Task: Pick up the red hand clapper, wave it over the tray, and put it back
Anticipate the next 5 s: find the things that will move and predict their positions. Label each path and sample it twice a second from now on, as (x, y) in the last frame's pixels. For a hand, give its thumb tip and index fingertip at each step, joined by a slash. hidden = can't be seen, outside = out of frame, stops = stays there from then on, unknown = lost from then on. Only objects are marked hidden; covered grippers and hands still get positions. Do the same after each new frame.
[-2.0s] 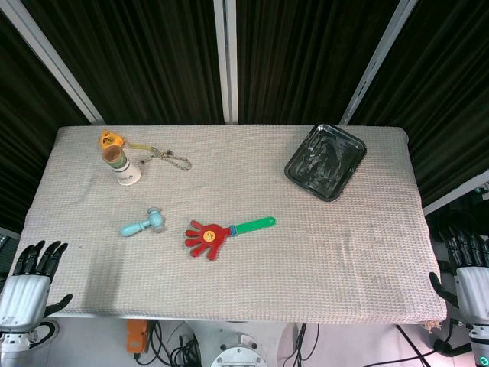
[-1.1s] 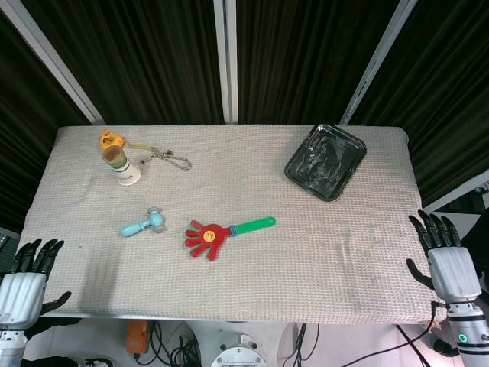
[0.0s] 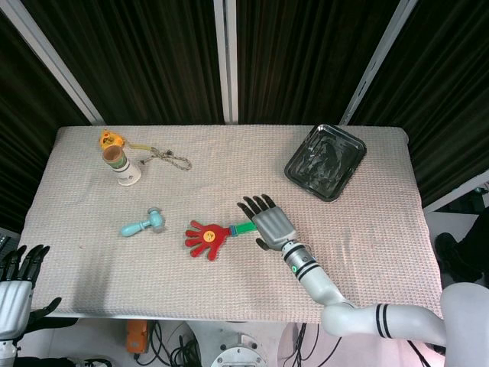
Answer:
red hand clapper with green handle: (225, 235) (225, 235) (225, 235) (224, 235) (224, 236) (219, 230) (214, 223) (219, 214) (226, 201) (237, 202) (246, 208)
left robot hand: (60, 299)/(49, 247) (53, 300)/(39, 248) (45, 301)/(28, 249) (45, 302)/(28, 250) (45, 304)/(28, 252) (48, 304)/(31, 252) (50, 303)/(31, 251) (51, 302)/(32, 250) (53, 301)/(34, 249) stops
right robot hand: (258, 240)/(238, 203) (233, 240)/(215, 207) (228, 239)/(216, 214) (227, 238)/(218, 216) (227, 238)/(219, 218) (223, 232)/(218, 219) (218, 226)/(215, 216) (222, 219)/(221, 207) (230, 211)/(230, 196) (241, 210)/(238, 196) (248, 212)/(244, 200)

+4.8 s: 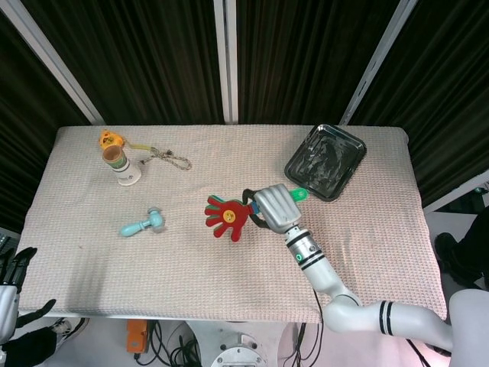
red hand clapper with green handle: (249, 212) (241, 203) (267, 159) (268, 182) (266, 195) (266, 181) (266, 178) (263, 204) (252, 212) (232, 223) (226, 230)
right robot hand: (251, 214)/(245, 203) (244, 208)/(241, 195) (267, 179)/(271, 159) (268, 191)/(267, 177) (267, 198)/(264, 187) (267, 190)/(268, 176) (268, 189)/(270, 173) (265, 208)/(261, 195) (253, 216)/(250, 205) (234, 227)/(231, 202) (262, 226)/(259, 182)

